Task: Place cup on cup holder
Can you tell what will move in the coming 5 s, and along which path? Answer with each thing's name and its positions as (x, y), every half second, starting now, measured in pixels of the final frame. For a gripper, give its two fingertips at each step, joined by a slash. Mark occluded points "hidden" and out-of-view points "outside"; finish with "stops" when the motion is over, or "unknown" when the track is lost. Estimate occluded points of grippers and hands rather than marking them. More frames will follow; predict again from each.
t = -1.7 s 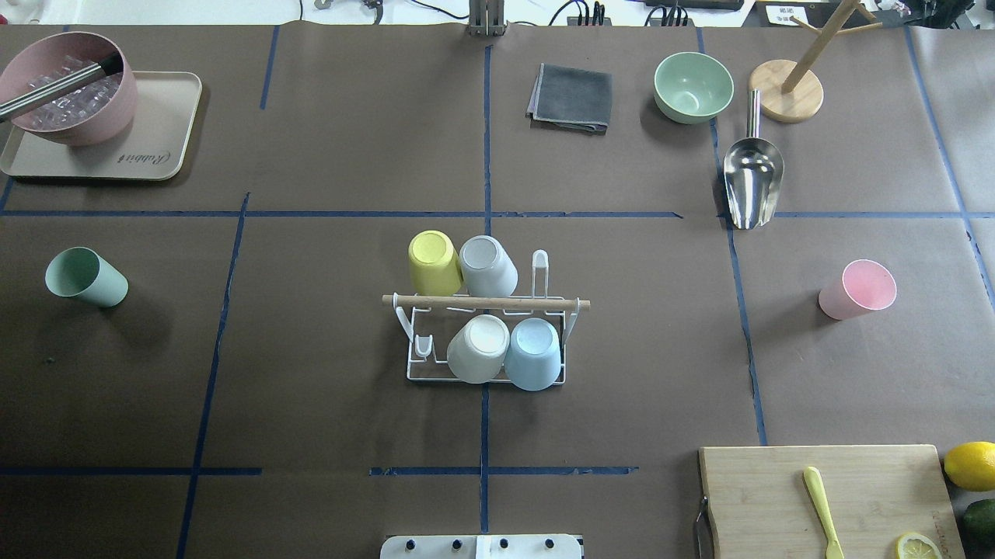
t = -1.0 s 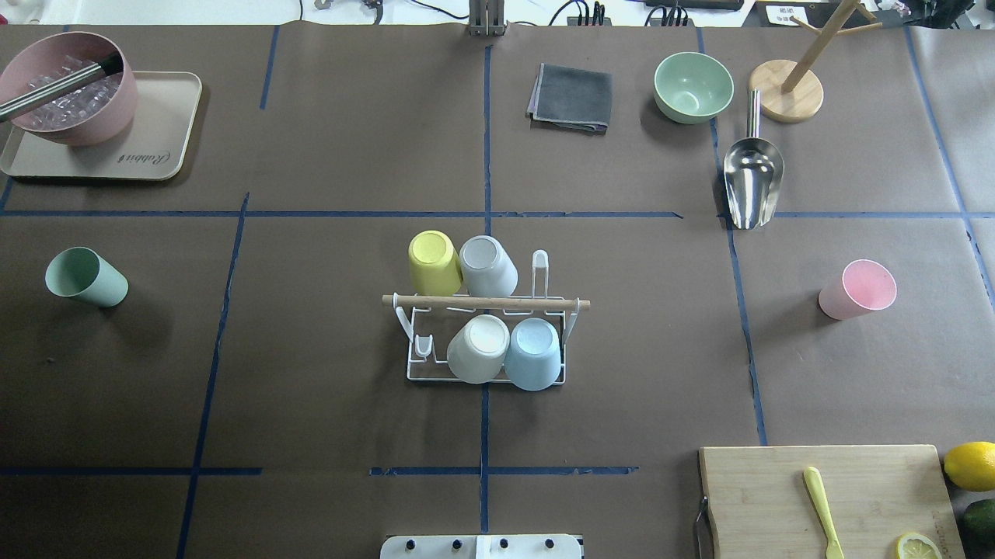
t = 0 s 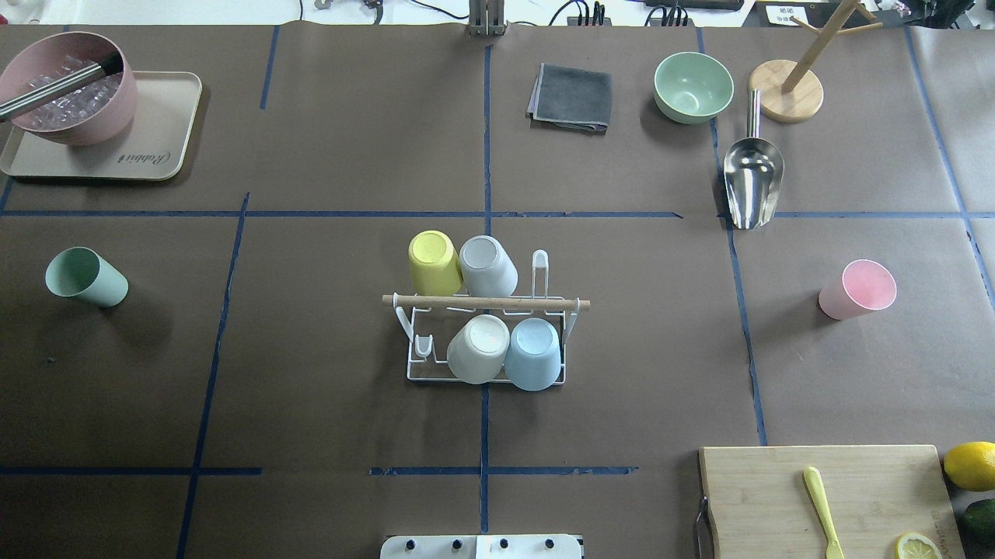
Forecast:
robot's left gripper: outside outside outside/(48, 200) (36, 217)/(93, 230) (58, 219)/(113, 233) (73, 213)/(128, 225) (78, 235)/(133, 247) (79, 259)/(134, 270) (69, 271)/(125, 283) (58, 281)/(115, 293) (55, 291)/(113, 302)
robot's right gripper: outside outside (958, 144)/outside (894, 168)/(954, 173) (865, 203)/(925, 208) (851, 230)/(911, 234) (840, 249)/(898, 252) (830, 263)/(886, 267) (821, 281)/(877, 286) (817, 293)/(871, 296) (819, 306)/(873, 308)

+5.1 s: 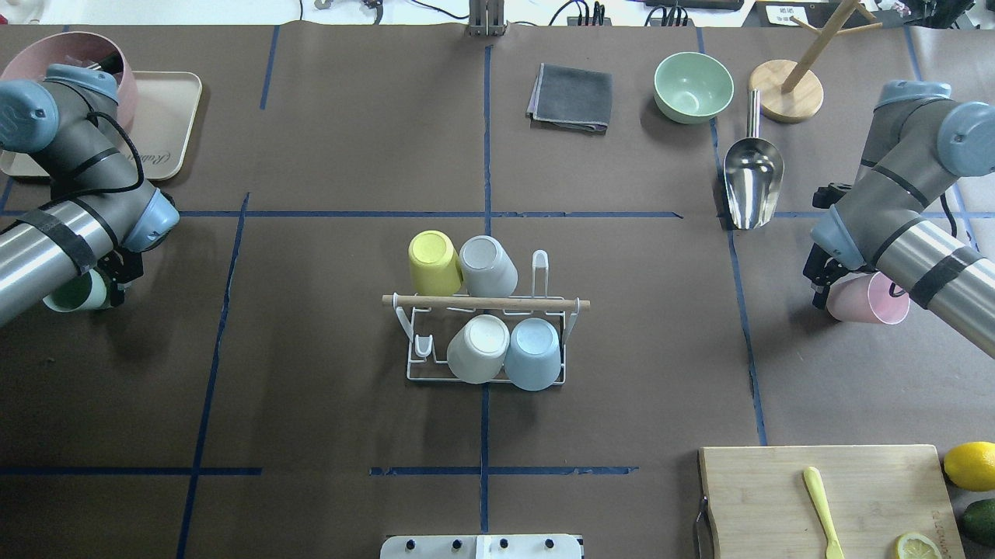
green cup: (79, 286) (77, 286) (72, 268) (73, 214) (121, 175) (153, 159) (181, 158) (209, 159) (236, 160) (284, 206) (336, 280)
pink cup: (869, 298) (869, 295) (871, 280) (878, 235) (869, 195) (813, 175) (790, 152) (772, 129) (754, 106) (734, 82) (692, 72)
robot's left gripper: (54, 293)/(112, 304) (63, 303)/(107, 311) (58, 278)/(100, 286) (71, 217)/(108, 230) (118, 175)/(148, 194) (155, 152)/(180, 178) (187, 128)/(210, 159) (241, 136)/(256, 176) (259, 144)/(270, 192) (308, 177)/(322, 230) (358, 252)/(374, 308)
robot's right gripper: (818, 308)/(872, 310) (822, 314)/(864, 315) (824, 293)/(864, 294) (830, 248)/(871, 245) (816, 204)/(856, 199) (767, 176)/(805, 171) (724, 153)/(757, 143) (712, 136)/(742, 123) (704, 115)/(728, 93) (692, 92)/(712, 62) (649, 74)/(670, 42)

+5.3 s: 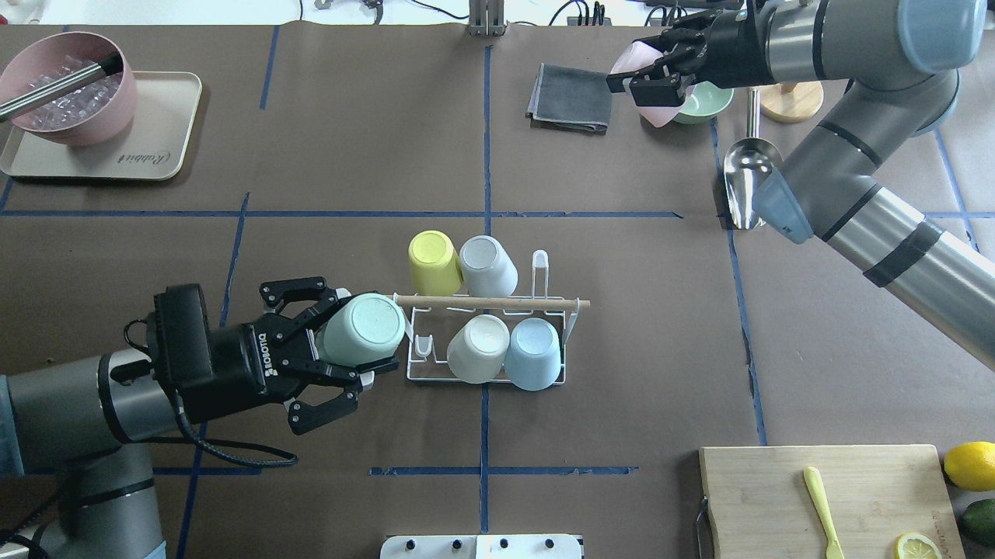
green cup: (362, 331) (382, 343) (400, 329) (406, 325) (409, 321) (420, 314) (420, 314) (420, 324) (421, 338) (421, 351) (421, 354)
pink cup: (650, 82) (607, 84) (570, 120) (542, 152) (507, 209) (521, 233) (525, 249) (530, 259) (536, 267) (542, 276) (543, 276)
robot's left gripper: (381, 297)/(398, 353) (396, 312)/(418, 363) (412, 300)/(437, 346) (417, 297)/(443, 342) (419, 293)/(444, 337) (430, 286)/(456, 328) (429, 286)/(455, 329) (427, 290)/(452, 333) (422, 291)/(451, 338) (414, 287)/(449, 346) (406, 251)/(445, 311)
robot's right gripper: (610, 81)/(633, 49) (568, 70)/(593, 41) (536, 108)/(557, 79) (508, 150)/(525, 112) (474, 220)/(488, 177) (488, 250)/(499, 205) (497, 265)/(507, 220) (496, 280)/(505, 235) (506, 279)/(518, 222) (513, 262)/(527, 202) (524, 199)/(542, 147)

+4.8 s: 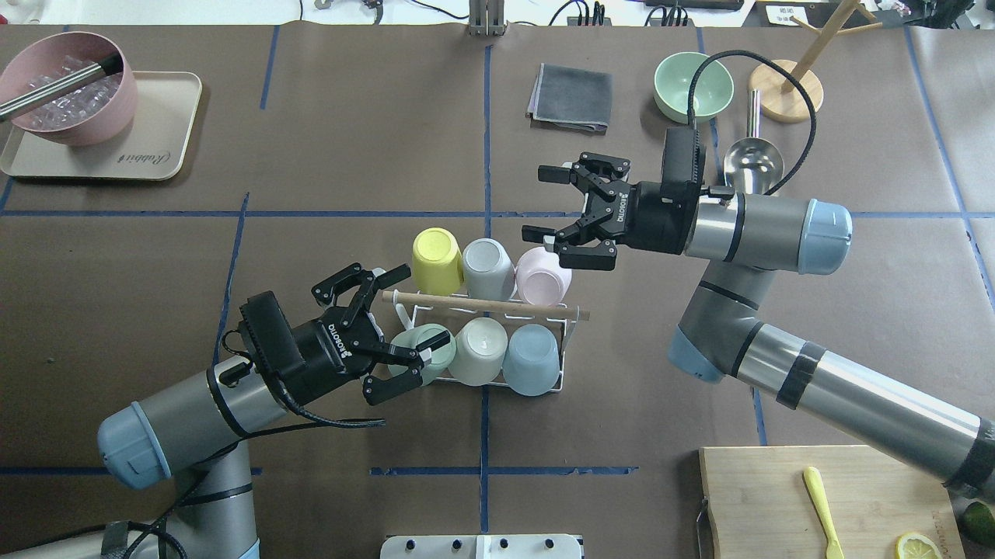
robot's left gripper: (412, 270)/(448, 331) (391, 197)/(435, 255) (338, 117)/(383, 166) (246, 100)/(296, 141) (175, 159)/(231, 193) (79, 177)/(140, 198) outside outside outside outside outside
robot's right gripper: (520, 227)/(536, 171) (526, 147)/(551, 102) (537, 106)/(574, 74) (579, 107)/(626, 87) (649, 122)/(699, 106) (753, 126)/(801, 103) (895, 126)/(948, 108) outside outside outside outside

